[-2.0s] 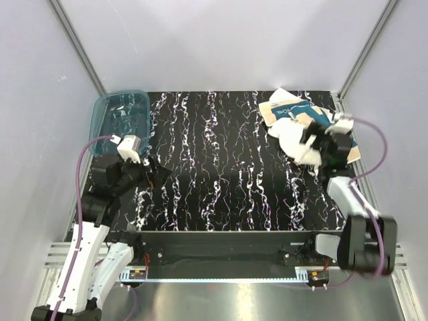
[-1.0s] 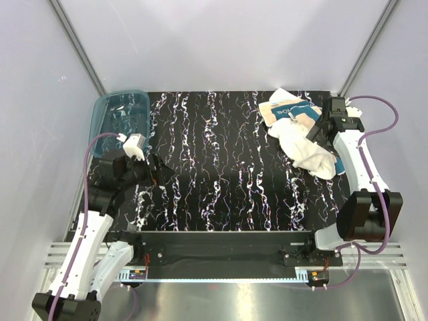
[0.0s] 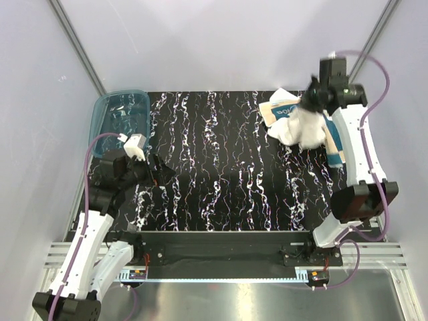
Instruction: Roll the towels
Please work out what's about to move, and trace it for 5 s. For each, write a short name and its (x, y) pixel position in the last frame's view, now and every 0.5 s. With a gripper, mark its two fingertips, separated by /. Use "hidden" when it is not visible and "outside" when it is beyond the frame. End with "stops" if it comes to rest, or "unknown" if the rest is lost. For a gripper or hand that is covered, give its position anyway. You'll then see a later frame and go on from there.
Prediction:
teal and beige Doraemon towel: (306, 126) (273, 155) (241, 185) (221, 203) (221, 203) (221, 203) (221, 203) (221, 203) (221, 202) (222, 199) (229, 182)
white towel: (297, 126) (263, 146) (230, 166) (238, 161) (315, 114) (338, 122) stops
robot's left gripper: (155, 171)/(175, 172) (155, 171)/(175, 172) (157, 171)/(176, 172) (159, 170)/(178, 172) (159, 170)/(178, 172) (158, 171)/(177, 172) (146, 185)/(168, 180) (155, 198)/(174, 197) (167, 202)/(168, 202) (167, 197)/(167, 197) (164, 176)/(164, 176)
robot's right gripper: (299, 104)/(299, 104) (314, 90)/(314, 90) (260, 141)/(260, 141) (279, 68)/(279, 68) (351, 5)/(351, 5) (322, 97)/(335, 111) (239, 144)/(261, 150) (261, 178)/(283, 188) (261, 207)/(282, 218) (260, 199)/(276, 210) (276, 153)/(290, 165)

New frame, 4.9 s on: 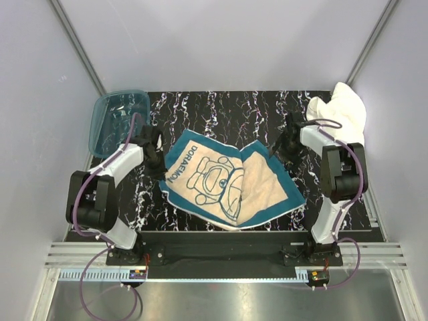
teal and beige Doraemon towel: (229, 182) (227, 183) (228, 183) (228, 183) (228, 183) (223, 166) (231, 138) (230, 136) (228, 164) (228, 169) (230, 169)
robot's left gripper: (164, 179)/(164, 179) (162, 186)/(162, 186) (164, 189)/(164, 189) (166, 188)/(166, 188) (166, 186)/(166, 186) (150, 153)/(150, 153) (165, 112)/(165, 112) (161, 124)/(161, 124) (150, 180)/(171, 174) (157, 170)/(177, 164) (166, 184)/(185, 178)
robot's right gripper: (272, 158)/(286, 169) (290, 164)/(308, 175) (290, 187)/(304, 197) (289, 196)/(297, 202) (290, 198)/(290, 198) (303, 140)/(303, 140) (306, 89)/(306, 89) (324, 120)/(324, 120) (301, 163)/(318, 180) (292, 152)/(306, 166) (286, 160)/(297, 174)

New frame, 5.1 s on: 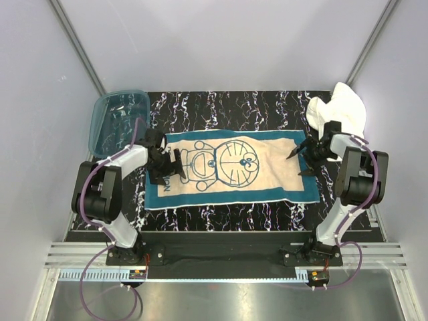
teal and beige Doraemon towel: (230, 169) (231, 169) (231, 169) (231, 169) (231, 169) (231, 169) (232, 169) (233, 169) (233, 169) (235, 168) (239, 168)
robot's left gripper: (165, 184)/(184, 177) (157, 182)/(177, 174) (144, 204)/(158, 188) (140, 214)/(152, 199) (140, 208)/(147, 200) (146, 198)/(147, 198) (144, 181)/(144, 181) (151, 181)/(151, 181) (153, 179)/(153, 179) stops
robot's right gripper: (289, 159)/(300, 173) (294, 157)/(305, 172) (279, 148)/(294, 161) (279, 156)/(295, 169) (279, 159)/(295, 171) (280, 161)/(296, 173) (291, 166)/(306, 181) (322, 183)/(331, 201) (320, 196)/(325, 208) (320, 201)/(320, 201) (332, 187)/(332, 187)

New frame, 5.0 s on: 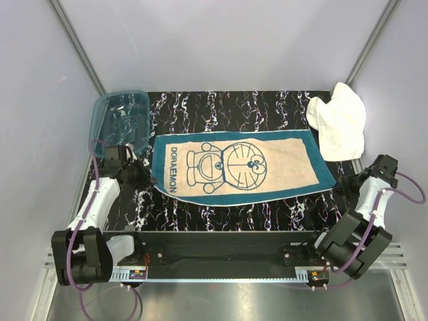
teal and beige Doraemon towel: (239, 168) (241, 164) (238, 152) (236, 150) (235, 149) stops
robot's left gripper: (156, 181)/(156, 181) (151, 168)/(151, 168) (149, 138)/(149, 138) (152, 128)/(152, 128) (153, 127)/(153, 127) (156, 127)/(156, 127) (152, 126)/(160, 118) (148, 124)/(164, 111) (143, 153)/(162, 143) (148, 156)/(166, 148) (149, 156)/(167, 148)
robot's right gripper: (334, 188)/(334, 188) (333, 180)/(333, 180) (328, 149)/(328, 149) (319, 137)/(319, 137) (318, 135)/(318, 135) (311, 131)/(312, 133) (308, 123)/(318, 138) (324, 147)/(333, 161) (316, 157)/(322, 168) (316, 162)/(319, 167) (319, 165)/(319, 165)

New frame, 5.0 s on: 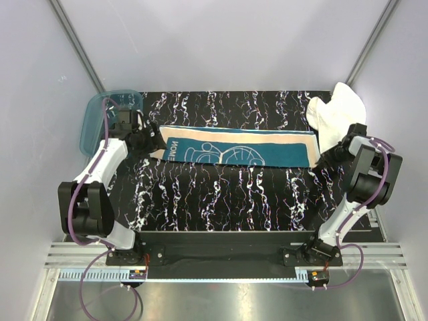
teal and beige Doraemon towel: (235, 146) (226, 146) (215, 144) (204, 143) (199, 145) (194, 147) (194, 147) (194, 146) (194, 146) (196, 148) (210, 163)
robot's left gripper: (149, 156)/(167, 148) (151, 155)/(169, 148) (147, 161)/(166, 154) (137, 176)/(159, 169) (137, 177)/(158, 170) (135, 177)/(157, 169) (134, 177)/(156, 169) (133, 177)/(155, 169) (146, 174)/(168, 168) (153, 162)/(168, 158) (168, 153)/(178, 151)
robot's right gripper: (318, 165)/(318, 165) (309, 138)/(309, 138) (239, 108)/(239, 108) (193, 112)/(193, 112) (175, 123)/(175, 123) (162, 149)/(162, 149) (148, 156)/(163, 160) (197, 119)/(212, 126) (228, 152)/(244, 158) (231, 163)/(233, 164) (247, 184)/(248, 184)

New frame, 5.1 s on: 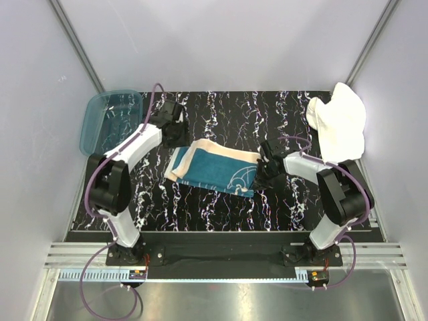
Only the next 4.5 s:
robot's left gripper: (175, 147)/(187, 146) (186, 158)/(195, 157) (188, 159)/(189, 159) (166, 157)/(180, 157) (164, 146)/(188, 147) (227, 170)/(247, 184) (247, 175)/(265, 188) (251, 192)/(260, 201) (248, 195)/(257, 204) (245, 192)/(255, 202)
robot's right gripper: (251, 189)/(251, 189) (253, 193)/(254, 193) (253, 193)/(253, 193) (250, 194)/(251, 194) (249, 188)/(266, 194) (284, 160)/(304, 171) (287, 168)/(306, 180) (283, 171)/(302, 183) (283, 173)/(302, 185) (280, 174)/(298, 186)

